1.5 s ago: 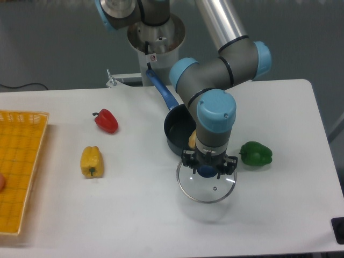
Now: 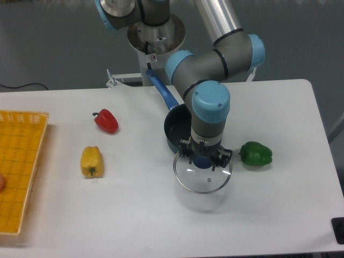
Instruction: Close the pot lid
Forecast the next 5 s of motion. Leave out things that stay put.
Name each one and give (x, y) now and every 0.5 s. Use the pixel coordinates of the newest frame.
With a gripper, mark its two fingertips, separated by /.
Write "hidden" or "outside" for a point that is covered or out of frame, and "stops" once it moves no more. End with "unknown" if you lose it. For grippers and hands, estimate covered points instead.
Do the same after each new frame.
glass pot lid with blue knob: (203, 170) (199, 163) (194, 154) (191, 145) (193, 137) (195, 132) (196, 128) (195, 127) stops
gripper: (212, 168)/(192, 162) (208, 162)/(189, 156) (204, 154)/(185, 146) (198, 146)/(181, 136) (201, 138)/(185, 127) (201, 134)/(186, 122) (202, 130)/(188, 117) (200, 129)/(186, 116) stops

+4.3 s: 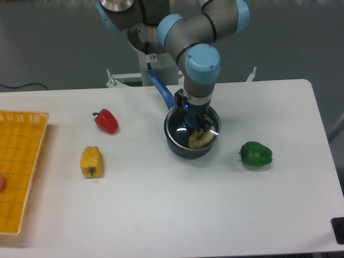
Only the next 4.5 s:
gripper: (199, 129)/(185, 116) (199, 129)/(185, 116) (199, 130)/(185, 116) (200, 130)/(185, 115) (201, 130)/(184, 114) (201, 130)/(183, 114) (196, 125)/(176, 106) (202, 127)/(180, 108) (236, 123)/(211, 104) (280, 104)/(259, 83)

